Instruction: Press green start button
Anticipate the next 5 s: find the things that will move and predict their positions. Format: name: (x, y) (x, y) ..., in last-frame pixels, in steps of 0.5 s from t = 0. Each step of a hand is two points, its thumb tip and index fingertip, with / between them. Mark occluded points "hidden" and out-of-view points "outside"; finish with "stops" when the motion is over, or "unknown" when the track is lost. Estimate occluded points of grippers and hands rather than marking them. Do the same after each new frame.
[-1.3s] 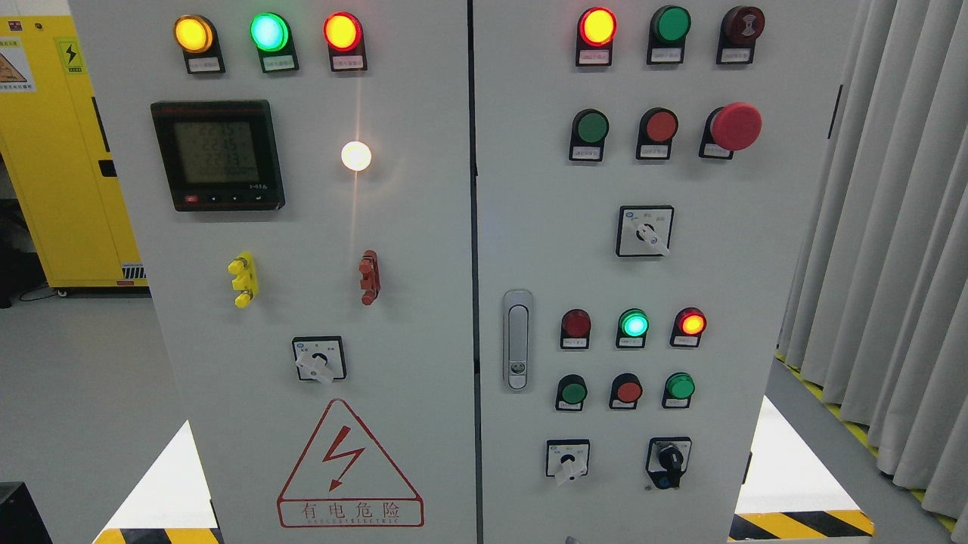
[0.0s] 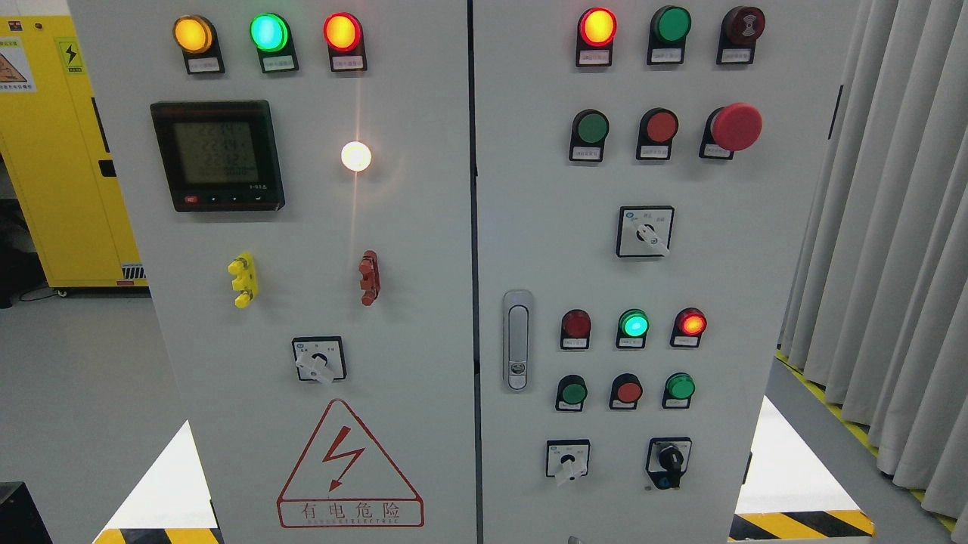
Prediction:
robot hand: outside outside outside outside outside (578, 542)/(582, 520) (589, 520)/(591, 466) (597, 499)/(596, 421) (593, 484)/(587, 408) (588, 471)/(579, 397) (580, 470)/(571, 397)

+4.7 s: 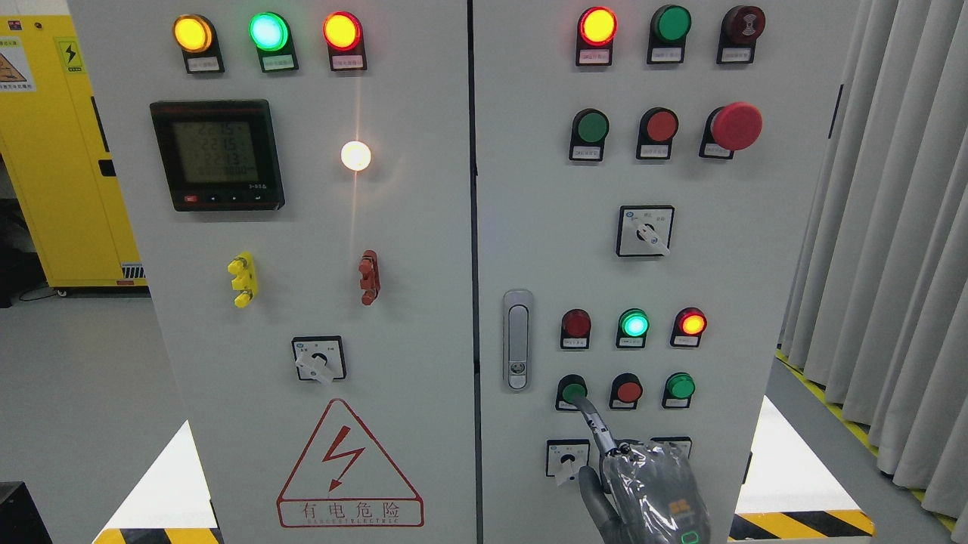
robot hand: (584, 470)/(575, 396) (578, 470)/(569, 397) (576, 468)/(567, 397) (576, 468)/(567, 397) (576, 467)/(567, 396) (579, 465)/(570, 396) (581, 464)/(575, 395) (584, 462)/(579, 394) (581, 458)/(581, 385) (576, 491)/(599, 416) (576, 518)/(610, 432)

